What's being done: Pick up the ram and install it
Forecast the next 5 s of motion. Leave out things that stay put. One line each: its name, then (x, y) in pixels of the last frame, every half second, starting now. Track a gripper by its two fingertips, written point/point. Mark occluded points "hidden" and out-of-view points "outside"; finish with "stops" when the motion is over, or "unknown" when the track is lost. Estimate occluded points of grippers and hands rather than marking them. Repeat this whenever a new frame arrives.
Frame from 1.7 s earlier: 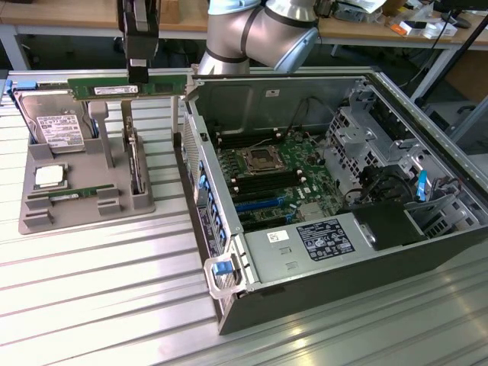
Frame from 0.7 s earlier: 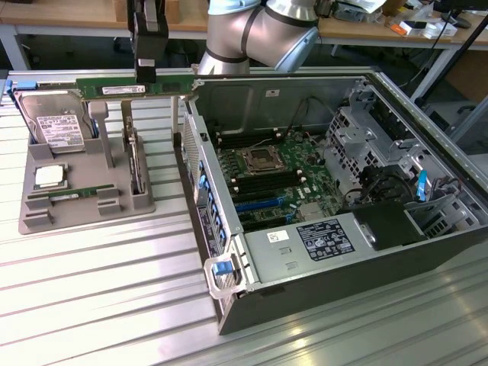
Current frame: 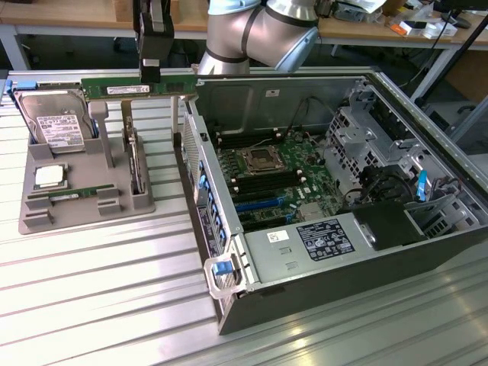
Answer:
green RAM stick: (140, 87) (144, 87) (149, 87) (154, 87) (158, 87) (162, 86) (165, 86) (169, 86) (174, 86) (178, 86) (182, 86)
gripper: (150, 78)/(150, 79) (154, 78)/(154, 79) (158, 78)/(159, 79) (164, 78)/(164, 79) (168, 78)/(168, 79) (171, 78)/(171, 79) (175, 78)/(176, 79) (179, 78)/(180, 79) (185, 78)/(185, 79) (187, 78)/(188, 79) (191, 78)/(191, 79)

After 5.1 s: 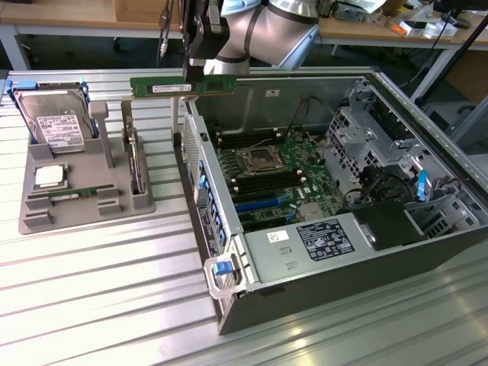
green RAM stick: (183, 86) (188, 86) (193, 86) (198, 86) (201, 86) (205, 86) (210, 86) (213, 86) (217, 86) (221, 86) (224, 86)
gripper: (192, 78)/(192, 79) (198, 78)/(198, 78) (202, 78)/(203, 78) (207, 77)/(208, 78) (211, 77)/(211, 78) (214, 77)/(215, 78) (219, 77)/(219, 78) (222, 77)/(222, 78) (226, 77)/(227, 78) (229, 77)/(229, 78) (233, 77)/(233, 78)

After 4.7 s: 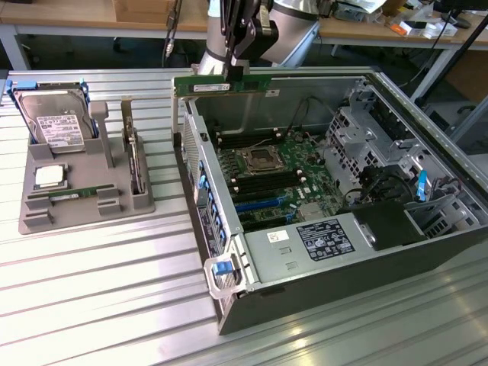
green RAM stick: (222, 86) (225, 86) (229, 86) (232, 85) (236, 85) (238, 85) (240, 85) (243, 85) (246, 85) (248, 85) (251, 85)
gripper: (230, 77)/(231, 78) (234, 77)/(234, 78) (237, 77)/(238, 78) (241, 77)/(241, 78) (245, 77)/(245, 78) (247, 77)/(248, 78) (249, 77)/(249, 78) (251, 77)/(252, 78) (254, 77)/(254, 78) (256, 77)/(257, 78) (259, 77)/(260, 78)

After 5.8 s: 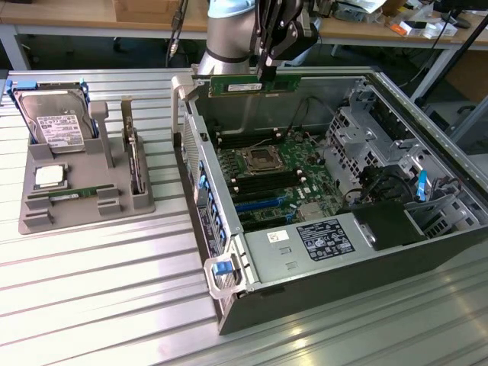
green RAM stick: (255, 85) (257, 85) (261, 85) (265, 85) (268, 85) (272, 85) (276, 85) (280, 85) (285, 85) (291, 85) (296, 85)
gripper: (263, 77)/(264, 78) (266, 77)/(266, 78) (269, 77)/(269, 78) (273, 77)/(273, 78) (277, 77)/(277, 78) (280, 77)/(281, 78) (284, 77)/(285, 78) (289, 77)/(289, 78) (294, 77)/(294, 78) (300, 77)/(301, 77) (305, 77)/(305, 77)

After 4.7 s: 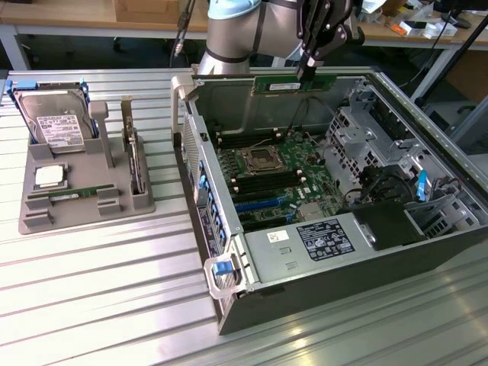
green RAM stick: (294, 85) (297, 85) (300, 85) (303, 85) (307, 85) (312, 85) (315, 85) (315, 85) (316, 85) (315, 87) (314, 89)
gripper: (302, 77)/(303, 77) (306, 77)/(307, 77) (309, 77)/(310, 77) (312, 77)/(313, 77) (316, 77)/(316, 77) (321, 77)/(321, 77) (324, 77)/(325, 77) (324, 77)/(325, 77) (324, 77)/(325, 77) (323, 80)/(323, 80) (322, 82)/(322, 83)

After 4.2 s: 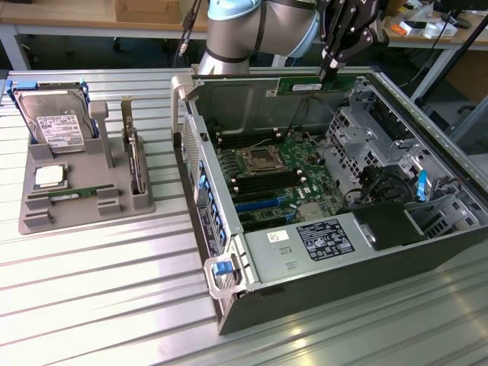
green RAM stick: (316, 85) (315, 88) (314, 90) (313, 93) (312, 94) (312, 95) (311, 96) (311, 97) (310, 98) stops
gripper: (324, 77)/(324, 78) (322, 81)/(323, 82) (322, 83)/(322, 83) (321, 85)/(321, 85) (320, 86)/(321, 87) (320, 87)/(320, 88) (319, 89)/(320, 89) (319, 90)/(319, 90) (318, 91)/(319, 92) stops

